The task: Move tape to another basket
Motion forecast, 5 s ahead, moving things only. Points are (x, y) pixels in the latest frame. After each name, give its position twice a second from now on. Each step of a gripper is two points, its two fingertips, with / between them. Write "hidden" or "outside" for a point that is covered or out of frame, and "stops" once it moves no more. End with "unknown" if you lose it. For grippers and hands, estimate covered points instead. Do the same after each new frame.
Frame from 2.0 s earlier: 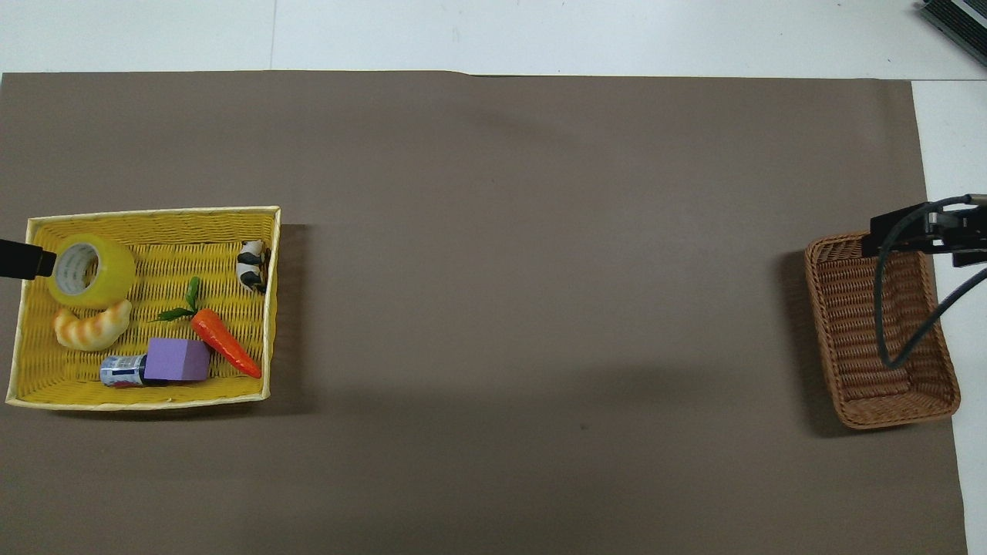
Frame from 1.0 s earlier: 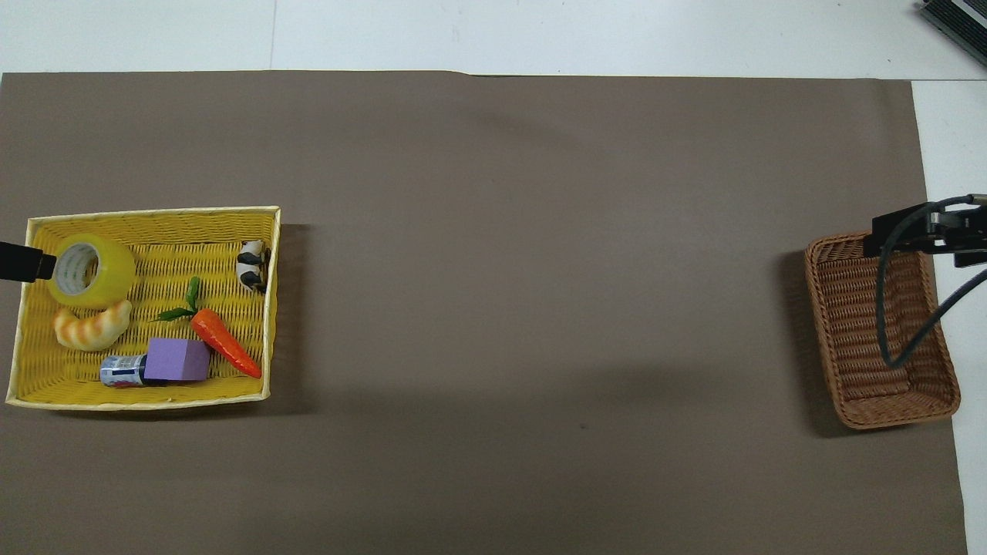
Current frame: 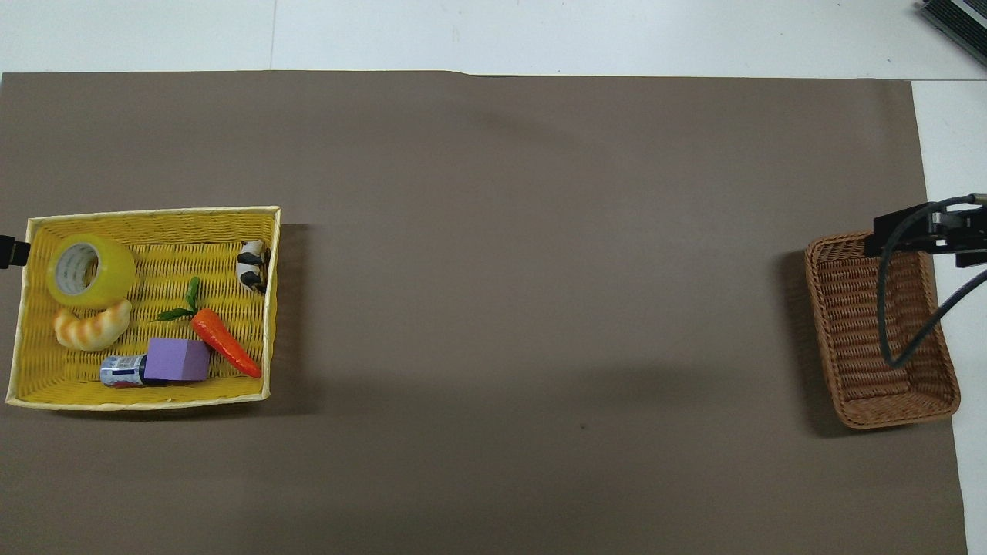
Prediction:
yellow tape roll: (91, 271) (91, 271) (91, 271) (91, 271) (91, 271) (99, 272) (97, 260) (254, 230) (344, 239) (409, 251) (437, 259)
robot's left gripper: outside (18, 227)/outside (53, 239)/outside (74, 259)/(19, 251) (92, 275)/(43, 268) (78, 271)/(66, 269) (96, 234)/(82, 231) (229, 226)/(214, 225) (332, 238)/(317, 238) (389, 251)/(374, 253) (415, 260)/(400, 262)
robot's right gripper: (958, 260)/(872, 249) (957, 260)/(870, 249) (957, 260)/(870, 249) (950, 265)/(864, 255) (884, 276)/(807, 272) (801, 284)/(737, 288) (725, 284)/(671, 288) (643, 290)/(603, 289) (545, 282)/(502, 279) (499, 265)/(455, 258) (494, 258)/(449, 249)

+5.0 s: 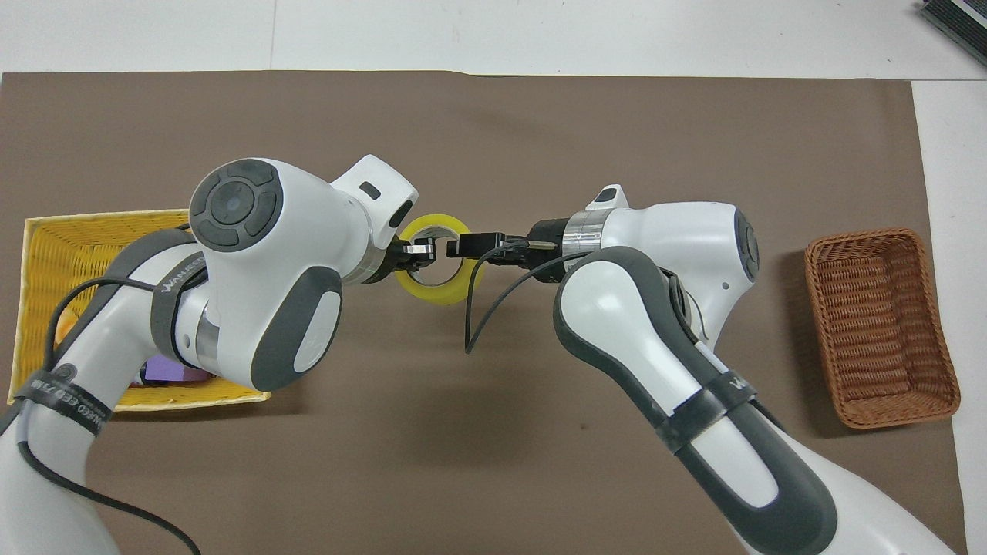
yellow tape roll: (436, 259) (441, 260) (444, 262) (447, 262) (449, 261) (490, 261) (529, 262) (623, 258) (710, 246) (821, 265) (918, 308)
robot's left gripper: (415, 260)/(400, 262) (420, 262)/(405, 263) (422, 262)/(407, 264) (424, 263)/(409, 264) (429, 258)/(392, 262) (408, 224)/(345, 235) (313, 193)/(243, 195) (191, 210)/(111, 200) (148, 259)/(62, 242) (137, 261)/(51, 245) (137, 261)/(51, 245)
robot's right gripper: (494, 258)/(450, 249) (473, 259)/(450, 254) (468, 261)/(451, 257) (458, 262)/(457, 262) (466, 260)/(465, 259) (503, 265)/(502, 265) (567, 263)/(567, 262) (639, 260)/(638, 260) (726, 244)/(726, 244) (874, 263)/(873, 264) (943, 316)/(936, 318)

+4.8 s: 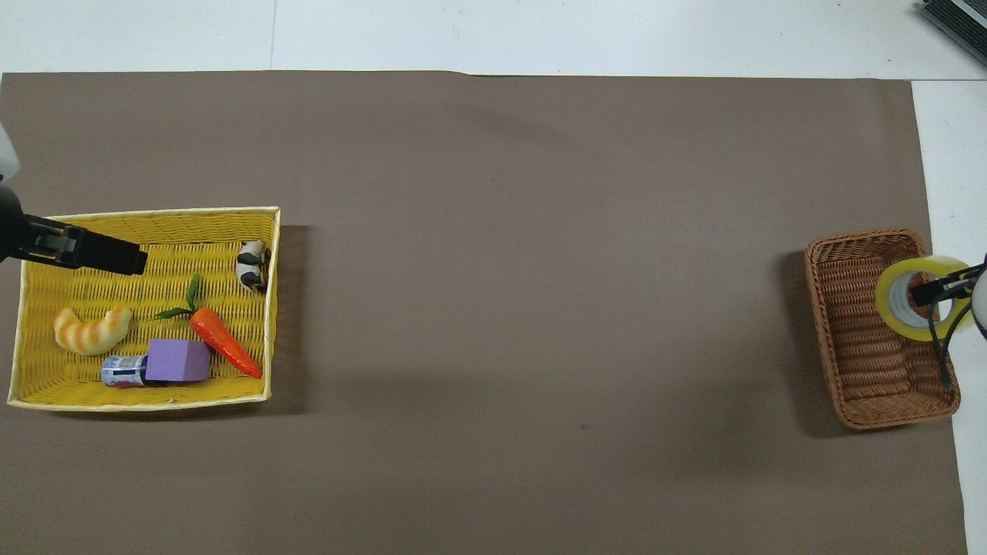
yellow tape roll: (925, 298) (904, 325) (896, 330) (890, 340) (890, 350) (895, 358) (900, 359) stops
robot's right gripper: (947, 300)/(947, 300) (947, 322)/(911, 333) (961, 316)/(901, 335) (948, 329)/(890, 348) (941, 337)/(888, 352) (930, 337)/(887, 356) (945, 267)/(897, 291) (930, 221)/(863, 232) (870, 239)/(795, 233) (939, 270)/(850, 258) (939, 270)/(850, 259)

